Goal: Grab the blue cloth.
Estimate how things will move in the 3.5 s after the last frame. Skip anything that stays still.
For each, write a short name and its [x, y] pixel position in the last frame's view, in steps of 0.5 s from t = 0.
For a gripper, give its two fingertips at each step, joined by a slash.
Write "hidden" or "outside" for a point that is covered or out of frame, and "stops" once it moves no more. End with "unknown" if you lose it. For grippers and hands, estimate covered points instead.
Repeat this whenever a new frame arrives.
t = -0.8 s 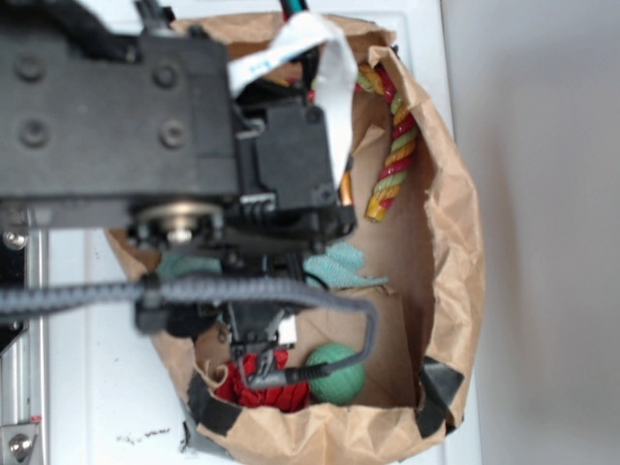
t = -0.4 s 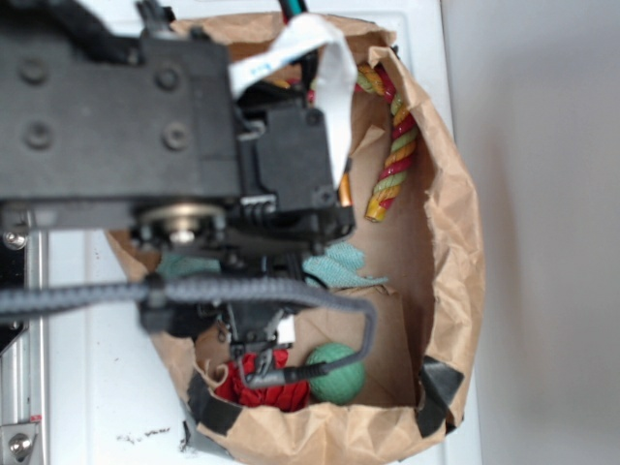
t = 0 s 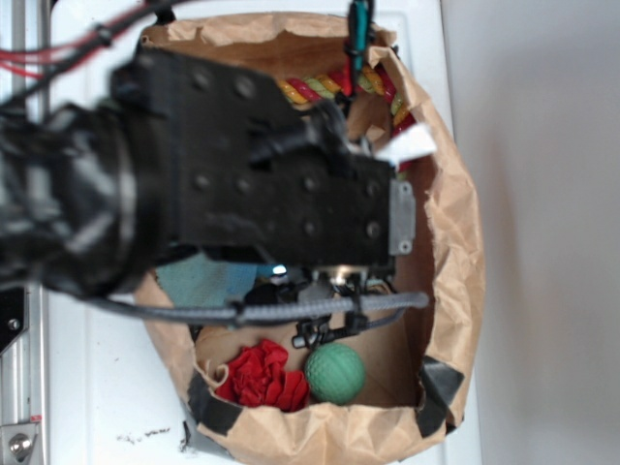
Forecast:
light blue cloth: [258, 265] [258, 265] [258, 265] [256, 255] [250, 249] [243, 244] [270, 240] [305, 235]
black robot gripper: [312, 298]/[324, 174] [284, 310]/[294, 194] [279, 298]/[294, 194] [279, 262]/[286, 218] [268, 247]/[273, 216] [257, 232]/[260, 214] [275, 230]/[278, 214] [301, 232]/[303, 215]

